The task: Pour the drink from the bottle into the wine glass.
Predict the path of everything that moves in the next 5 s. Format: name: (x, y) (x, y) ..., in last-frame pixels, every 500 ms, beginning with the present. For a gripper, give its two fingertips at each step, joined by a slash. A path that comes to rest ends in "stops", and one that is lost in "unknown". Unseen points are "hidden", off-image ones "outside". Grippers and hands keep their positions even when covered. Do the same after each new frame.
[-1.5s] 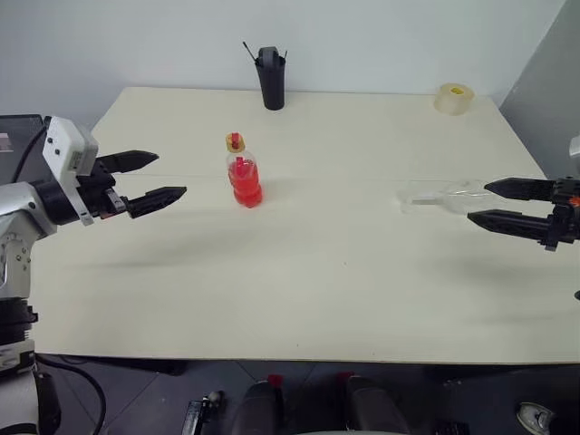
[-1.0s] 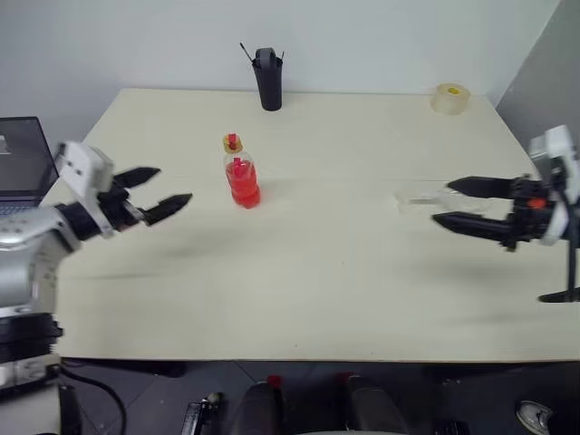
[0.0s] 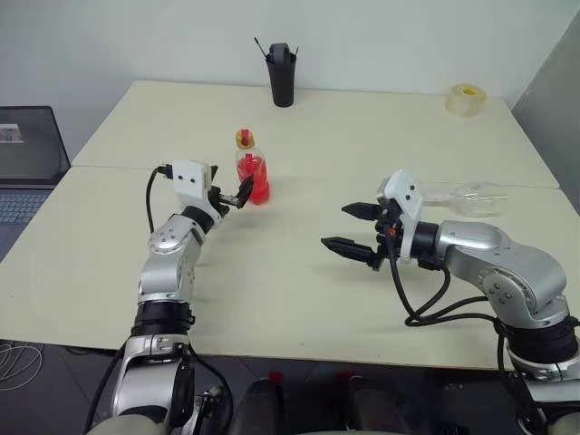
plastic bottle of red drink: (253, 171) (253, 171) (253, 171) (257, 171) (265, 175) (282, 186) (295, 202) (309, 218) (318, 225) (327, 230) (340, 246)
yellow bottle cap: (246, 138) (246, 138) (246, 138) (251, 138) (259, 141) (276, 153) (292, 168) (307, 183) (318, 190) (330, 195) (344, 214)
left gripper: (217, 166)/(253, 176) (227, 164)/(263, 173) (237, 163)/(272, 170) (248, 161)/(282, 166) (255, 162)/(286, 167) (274, 169)/(302, 178) (292, 185)/(318, 196) (311, 201)/(333, 214) (321, 208)/(342, 223) (332, 212)/(353, 228) (351, 229)/(366, 248)
right gripper: (342, 208)/(321, 240) (342, 199)/(319, 228) (343, 189)/(318, 216) (346, 181)/(319, 208) (356, 168)/(326, 192) (356, 153)/(324, 179) (350, 162)/(316, 184) (344, 171)/(309, 190) (328, 180)/(308, 192) (332, 184)/(320, 198) (340, 200)/(343, 219)

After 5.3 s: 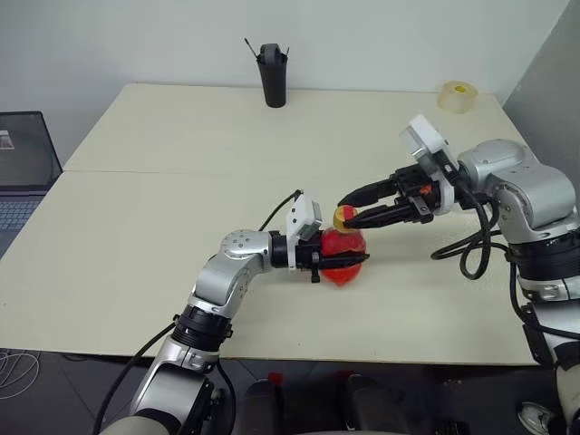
plastic bottle of red drink: (343, 251) (351, 249) (347, 248) (346, 245) (351, 238) (352, 236) (357, 239) (355, 242) (355, 245) (356, 240) (357, 236)
yellow bottle cap: (345, 217) (354, 214) (353, 215) (354, 213) (359, 206) (361, 204) (365, 208) (363, 213) (364, 214) (366, 209) (367, 204)
left gripper: (354, 234)/(370, 256) (363, 232)/(377, 254) (359, 231)/(373, 252) (357, 227)/(371, 247) (359, 221)/(374, 238) (359, 219)/(375, 236) (364, 222)/(380, 240) (364, 226)/(379, 244) (364, 227)/(379, 246) (364, 223)/(379, 241) (364, 219)/(379, 237)
right gripper: (338, 204)/(343, 224) (327, 205)/(343, 248) (358, 179)/(351, 227) (376, 178)/(343, 204) (379, 187)/(341, 205) (371, 192)/(345, 203) (365, 198)/(355, 210) (355, 201)/(358, 219) (353, 193)/(362, 233) (363, 183)/(354, 215) (373, 172)/(347, 198)

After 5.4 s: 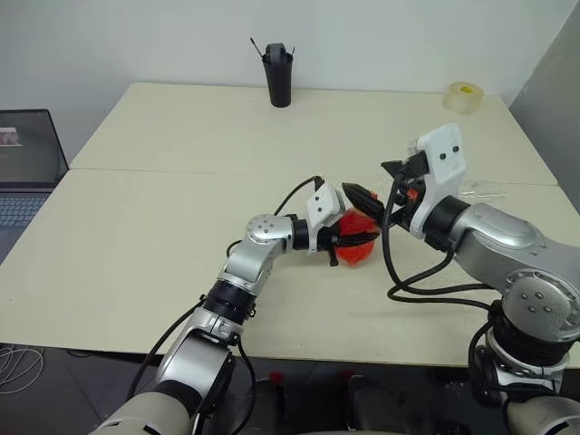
plastic bottle of red drink: (357, 233) (359, 232) (358, 231) (355, 231) (355, 231) (357, 230) (333, 219) (272, 197) (202, 182) (184, 182) (184, 182)
yellow bottle cap: (368, 200) (368, 198) (366, 199) (364, 198) (365, 197) (367, 197) (359, 201) (347, 200) hidden (368, 190) (368, 190)
left gripper: (363, 217)/(380, 234) (365, 216)/(382, 234) (363, 216)/(380, 234) (360, 215)/(376, 233) (360, 215)/(376, 233) (361, 216)/(378, 234) (335, 205)/(354, 219) (264, 184)/(289, 193) (187, 169)/(216, 172) (165, 171)/(199, 174) (159, 185)/(200, 190)
right gripper: (381, 164)/(342, 184) (390, 178)/(352, 198) (403, 197)/(370, 224) (376, 180)/(344, 207) (388, 179)/(355, 204) (411, 184)/(378, 208) (408, 192)/(377, 220) (363, 189)/(334, 218) (302, 189)/(273, 218) (289, 195)/(262, 225) (290, 195)/(263, 225)

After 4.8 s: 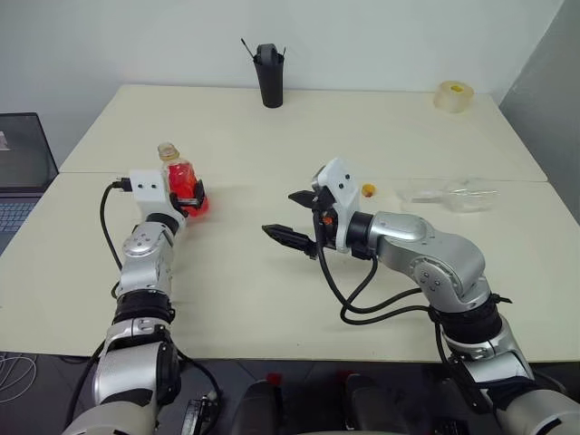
clear wine glass: (451, 196) (451, 196) (451, 196) (451, 196) (451, 196) (451, 196) (449, 181) (367, 188) (279, 199) (282, 207) (286, 205)
left gripper: (160, 175)/(201, 180) (156, 199)/(199, 205) (211, 205)/(247, 221) (282, 208)/(308, 234) (325, 209)/(345, 244) (323, 210)/(343, 245) (322, 211)/(342, 246) (278, 215)/(303, 243) (230, 221)/(260, 241) (251, 216)/(277, 242) (228, 198)/(256, 231)
right gripper: (288, 196)/(262, 227) (292, 193)/(266, 223) (353, 194)/(323, 211) (422, 194)/(387, 195) (464, 188)/(427, 180) (458, 183)/(422, 172) (436, 174)/(420, 180) (363, 196)/(351, 199) (291, 217)/(277, 221) (292, 223)/(277, 226) (295, 221)/(280, 224)

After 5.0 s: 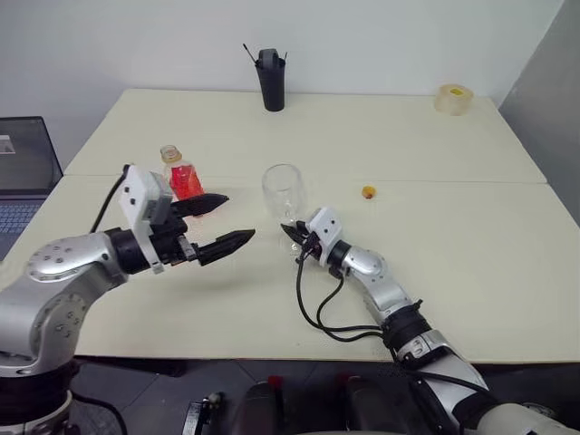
plastic bottle of red drink: (184, 182) (187, 183) (189, 184) (189, 184) (189, 184) (188, 184) (183, 185) (185, 181) (182, 182) (184, 182) (205, 168)
clear wine glass: (286, 205) (293, 204) (300, 204) stops
left gripper: (228, 198)/(256, 231) (213, 194)/(239, 230) (213, 198)/(238, 232) (205, 192)/(232, 225) (203, 189)/(230, 222) (188, 191)/(218, 219) (160, 206)/(195, 220) (164, 199)/(200, 210) (166, 187)/(203, 194) (170, 173)/(208, 179) (194, 157)/(221, 163)
right gripper: (295, 221)/(280, 224) (298, 220)/(284, 223) (305, 220)/(290, 222) (308, 221)/(291, 229) (311, 222)/(290, 240) (334, 223)/(312, 250) (381, 183)/(355, 219) (333, 101)/(308, 152) (315, 119)/(291, 169) (324, 121)/(296, 169) (358, 144)/(326, 187)

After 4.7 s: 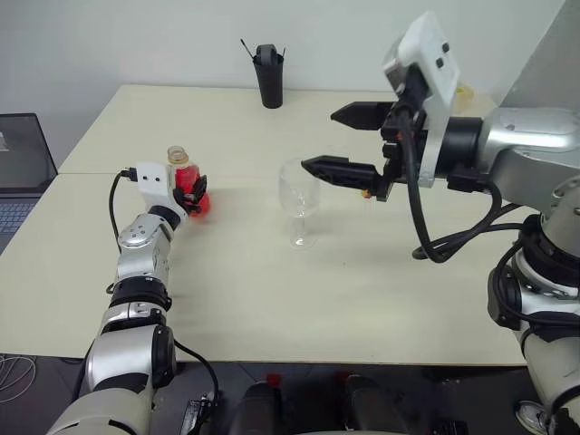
plastic bottle of red drink: (189, 183) (215, 158) (238, 136) (252, 132) (266, 140) (269, 138) (271, 136) stops
left gripper: (176, 170)/(205, 175) (206, 148)/(231, 155) (232, 127)/(254, 139) (248, 120)/(259, 141) (273, 122)/(268, 150) (277, 121)/(269, 149) (282, 120)/(270, 148) stops
right gripper: (331, 116)/(301, 163) (376, 162)/(342, 203) (411, 198)/(374, 235) (405, 198)/(367, 233) (392, 202)/(358, 237) (390, 200)/(357, 235) (389, 198)/(355, 233) (387, 195)/(353, 231) (384, 195)/(351, 231) stops

